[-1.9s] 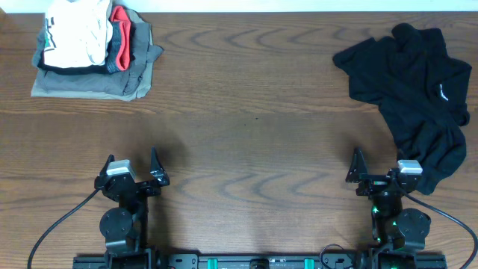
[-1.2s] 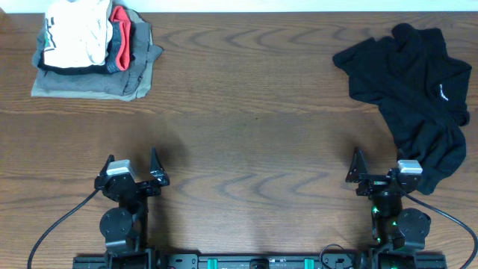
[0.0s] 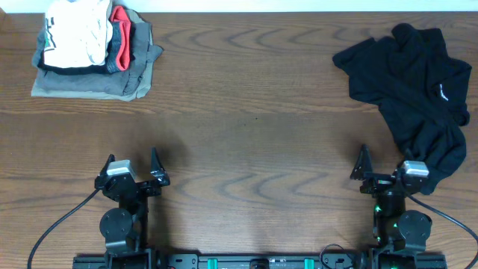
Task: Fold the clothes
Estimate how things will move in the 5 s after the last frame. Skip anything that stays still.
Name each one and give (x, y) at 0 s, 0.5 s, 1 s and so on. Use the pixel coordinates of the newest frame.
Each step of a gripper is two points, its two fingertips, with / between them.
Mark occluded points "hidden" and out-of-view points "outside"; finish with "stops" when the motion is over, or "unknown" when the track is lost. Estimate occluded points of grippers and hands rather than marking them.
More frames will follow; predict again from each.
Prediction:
black t-shirt: (415, 96) (415, 96) (415, 96) (415, 96) (415, 96) (415, 96) (415, 96) (413, 96) (356, 114) (332, 118) (321, 118)
robot's left gripper: (114, 157)/(151, 148) (114, 141)/(154, 135) (137, 92)/(173, 91) (166, 73)/(201, 76) (188, 82)/(221, 87) (197, 102)/(228, 106) (198, 97)/(229, 101) (194, 89)/(225, 92) (131, 72)/(165, 64) (128, 73)/(162, 65) (133, 72)/(167, 65)
robot's right gripper: (366, 145)/(406, 149) (371, 139)/(414, 143) (377, 98)/(423, 101) (360, 74)/(400, 75) (353, 65)/(391, 61) (343, 74)/(373, 73) (344, 92)/(369, 92) (354, 96)/(354, 96) (272, 118)/(272, 118) (266, 105)/(283, 96) (346, 86)/(368, 87)

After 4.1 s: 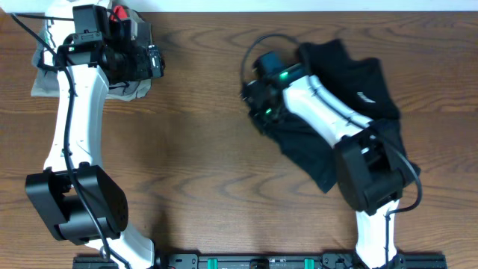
black t-shirt: (341, 118) (330, 118) (321, 118) (321, 118) (322, 118) (324, 115) (341, 113) (367, 111) (365, 112) stops
robot's left gripper: (128, 72)/(162, 64) (128, 73)/(162, 65) (135, 72)/(169, 65) (138, 75)/(171, 68) (138, 75)/(171, 68) (138, 74)/(171, 68) (138, 74)/(171, 67) (140, 75)/(174, 69) (212, 71)/(241, 81) (259, 66)/(284, 80) (290, 59)/(315, 74)
robot's right gripper: (259, 127)/(259, 127) (282, 91)/(301, 83) (355, 87)/(379, 89) (372, 106)/(394, 110) (370, 98)/(383, 101) (379, 92)/(379, 92) (446, 33)/(446, 33) (444, 51)/(461, 58) (419, 67)/(445, 78) (407, 79)/(432, 90) (401, 85)/(425, 95)

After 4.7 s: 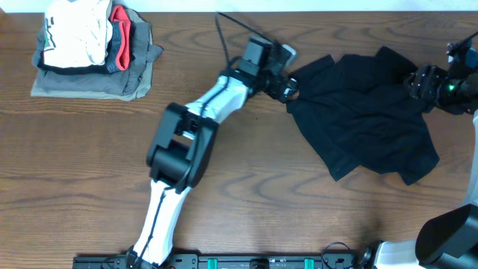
black t-shirt: (364, 113) (362, 112) (359, 112) (339, 106) (276, 92) (258, 89) (258, 89) (258, 89) (258, 89) (258, 89) (275, 82)
robot's left gripper: (278, 68)/(302, 84) (286, 63)/(312, 75) (299, 75)/(300, 75) (251, 57)/(251, 57) (200, 24)/(201, 24) (197, 25)/(197, 25) (196, 32)/(197, 32) (196, 35)/(197, 35) (196, 37)/(197, 37) (196, 41)/(197, 41) (182, 31)/(183, 31)
robot's right gripper: (406, 82)/(430, 93) (400, 86)/(425, 96) (400, 87)/(424, 97) (391, 87)/(416, 96) (325, 99)/(349, 99) (262, 137)/(281, 127) (248, 160)/(261, 145) (237, 155)/(250, 137) (240, 157)/(249, 143) (249, 147)/(249, 147) (326, 97)/(326, 97)

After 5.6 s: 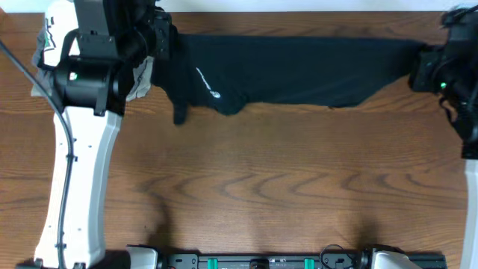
black t-shirt: (275, 71) (282, 67) (286, 52) (285, 36) (286, 55) (287, 72) (284, 86) (281, 99) (279, 108) stops
robot's left gripper: (157, 14)/(158, 15) (147, 11)/(148, 12) outside outside (176, 16)/(177, 17) (173, 82)/(174, 82) (170, 113)/(171, 113) (168, 143)/(182, 143) (177, 136)/(193, 137) (186, 121)/(202, 123) (188, 110)/(204, 112)
robot's right gripper: (426, 46)/(426, 46) (438, 41)/(438, 41) outside outside (413, 21)/(413, 21) (396, 86)/(396, 86) (393, 110)/(393, 110) (395, 114)/(396, 114) (383, 131)/(394, 133) (379, 95)/(393, 98) (368, 82)/(379, 84)

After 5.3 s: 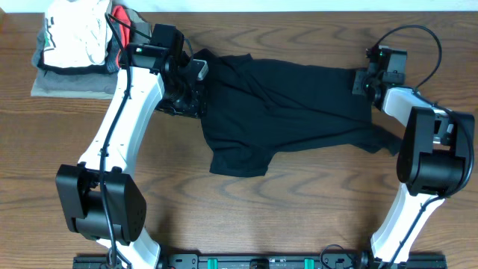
black t-shirt: (279, 108) (286, 103) (292, 99) (299, 94) (299, 94) (299, 94) (299, 94) (302, 96) (309, 100) (314, 103) (314, 103)
robot's left gripper: (188, 110)/(204, 112) (188, 110)/(204, 112) (189, 109)/(204, 111) (189, 108)/(204, 110) (189, 108)/(204, 110) (189, 108)/(204, 110) (189, 108)/(204, 110) (189, 107)/(204, 109) (189, 107)/(204, 109) (189, 117)/(202, 119) (226, 147)/(240, 154)
robot's right gripper: (356, 77)/(365, 78) (365, 70)/(365, 70) (395, 23)/(398, 23) (384, 61)/(421, 69) (383, 98)/(412, 108) (385, 106)/(401, 115) (390, 102)/(400, 109) (390, 120)/(390, 120) (406, 147)/(411, 150) (394, 133)/(413, 145) (383, 121)/(403, 132)

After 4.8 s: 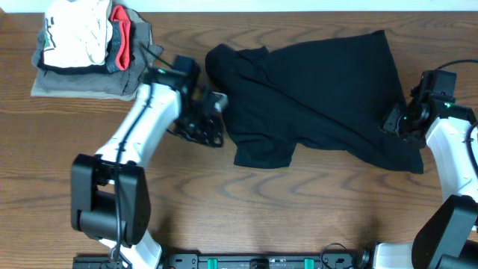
black t-shirt: (314, 103) (314, 103) (313, 104) (311, 106) (309, 110) (307, 114) (306, 114) (306, 114) (304, 117) stops
robot's left gripper: (209, 142)/(223, 146) (236, 149)/(251, 160) (226, 146)/(242, 155) (225, 172)/(226, 172) (214, 195)/(216, 195) (206, 203)/(237, 205) (210, 113)/(234, 112) (225, 77)/(231, 78) (214, 104)/(220, 105) (213, 82)/(221, 83) (225, 30)/(238, 33)
robot's right gripper: (384, 122)/(404, 133) (382, 123)/(403, 133) (382, 125)/(403, 135) (382, 124)/(403, 134) (383, 122)/(403, 131) (384, 119)/(404, 128) (384, 118)/(404, 128) (378, 117)/(398, 126) (378, 116)/(399, 125) (379, 113)/(399, 122) (367, 114)/(387, 121)

